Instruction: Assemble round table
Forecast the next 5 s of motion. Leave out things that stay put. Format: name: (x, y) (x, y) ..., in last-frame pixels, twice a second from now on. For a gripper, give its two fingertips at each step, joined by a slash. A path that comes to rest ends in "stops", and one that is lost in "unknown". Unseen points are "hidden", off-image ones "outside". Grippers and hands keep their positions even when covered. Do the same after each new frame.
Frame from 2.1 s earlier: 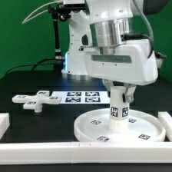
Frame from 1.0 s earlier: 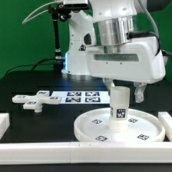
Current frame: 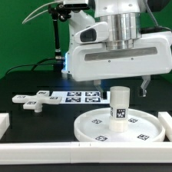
gripper: (107, 99)/(138, 96) (108, 100)/(136, 95) (118, 100)/(136, 94) (120, 101)/(129, 94) (124, 103)/(120, 97) (126, 104)/(115, 97) (123, 103)/(116, 99) (121, 103)/(119, 98) (117, 102)/(124, 98) (113, 101)/(126, 99) (111, 100)/(129, 100)

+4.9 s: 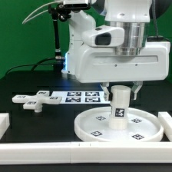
gripper: (111, 100)/(129, 100) (111, 99)/(129, 101) (112, 99)/(128, 102) (116, 98)/(125, 102) (118, 97)/(123, 103) (123, 99)/(117, 104) (128, 98)/(113, 105) (126, 94)/(120, 104) (122, 94)/(129, 102) (128, 91)/(147, 98) (127, 90)/(150, 96)

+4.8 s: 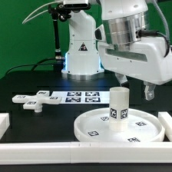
gripper: (128, 91)/(147, 98) (124, 89)/(149, 93) (122, 91)/(150, 92) (108, 94)/(137, 90) (87, 97)/(114, 92) (64, 98)/(91, 92) (51, 94)/(76, 90) (43, 93)/(68, 88) (28, 94)/(53, 88) (26, 94)/(50, 89) (26, 96)/(49, 91)

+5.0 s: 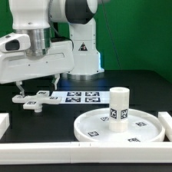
white cross-shaped table base: (37, 101) (37, 101) (38, 101) (38, 101) (38, 101) (38, 101) (38, 101) (38, 100) (38, 100) (38, 100) (58, 94)
gripper: (26, 96)/(49, 91) (25, 99)/(48, 94) (25, 100)/(48, 95) (26, 101)/(48, 95) (25, 101)/(48, 96) (25, 102)/(48, 96) (25, 101)/(48, 97) (25, 103)/(48, 98) (28, 102)/(44, 99) (28, 102)/(44, 99) (54, 93)/(71, 91)

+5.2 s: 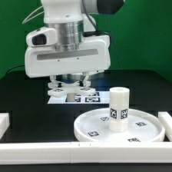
white cross-shaped table base: (71, 90) (65, 94) (96, 73) (99, 73) (114, 68) (121, 72) (121, 77) (120, 81) (119, 83) stops
gripper: (62, 92)/(79, 89) (57, 95)/(74, 92) (88, 71)/(107, 69) (88, 70)/(107, 67) (101, 68)/(121, 65) (109, 72)/(129, 69) (110, 78)/(130, 75) (109, 81)/(129, 78) (107, 85)/(127, 82) stops

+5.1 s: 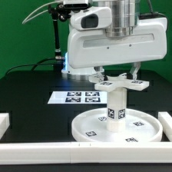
white cylindrical table leg: (117, 105) (117, 105) (118, 105) (119, 105) stops
white round tabletop: (117, 127) (117, 127) (118, 127) (120, 127) (120, 127) stops
gripper: (107, 85)/(127, 82) (107, 84)/(128, 83) (111, 83)/(129, 85) (114, 82)/(126, 86) (119, 82)/(122, 87) (124, 83)/(117, 87) (125, 81)/(116, 87) (126, 73)/(120, 77) (124, 72)/(139, 75) (119, 76)/(145, 76) (121, 73)/(154, 72)

